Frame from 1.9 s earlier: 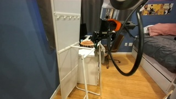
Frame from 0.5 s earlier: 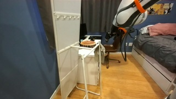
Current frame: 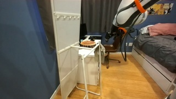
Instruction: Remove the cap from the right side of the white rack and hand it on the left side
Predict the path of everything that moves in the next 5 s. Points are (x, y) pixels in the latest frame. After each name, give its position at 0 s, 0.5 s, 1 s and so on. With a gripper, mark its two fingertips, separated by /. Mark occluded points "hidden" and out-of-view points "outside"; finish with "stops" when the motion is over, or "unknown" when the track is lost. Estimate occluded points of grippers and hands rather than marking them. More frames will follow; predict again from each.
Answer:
light gray-green baseball cap: (100, 53) (100, 53) (100, 54) (100, 54) (99, 53) (99, 52) (99, 47) (101, 41) (102, 35) (96, 29) (86, 27)
gripper: (114, 40)/(107, 42) (109, 42)/(103, 44) (107, 43)/(102, 46) (105, 44)/(100, 47) (103, 45)/(101, 47) (102, 45)/(102, 45) (102, 40)/(102, 40) (105, 34)/(105, 34) (107, 28)/(106, 28) (105, 17)/(105, 17) (93, 11)/(92, 11)

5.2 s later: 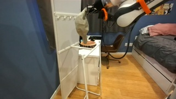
light gray-green baseball cap: (82, 26) (69, 39) (69, 46) (69, 54) (73, 60) (77, 61) (80, 63) (81, 62) (79, 63) stops
gripper: (85, 14)/(85, 14) (72, 29)/(71, 29) (72, 31)/(71, 31) (73, 42)/(72, 42) (79, 48)/(78, 48) (83, 50)/(83, 50) (86, 54)/(86, 55) (88, 51)/(88, 51) (86, 54)/(85, 54) (86, 52)/(86, 52) (85, 53)/(85, 53)

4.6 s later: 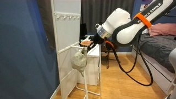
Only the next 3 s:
light gray-green baseball cap: (79, 61) (80, 63) (79, 68) (80, 71) (81, 72) stops
gripper: (86, 51)/(86, 52) (85, 54)/(85, 54) (85, 53)/(85, 54) (86, 46)/(84, 51) (87, 39)/(83, 44) (93, 34)/(86, 35) (106, 33)/(99, 33)

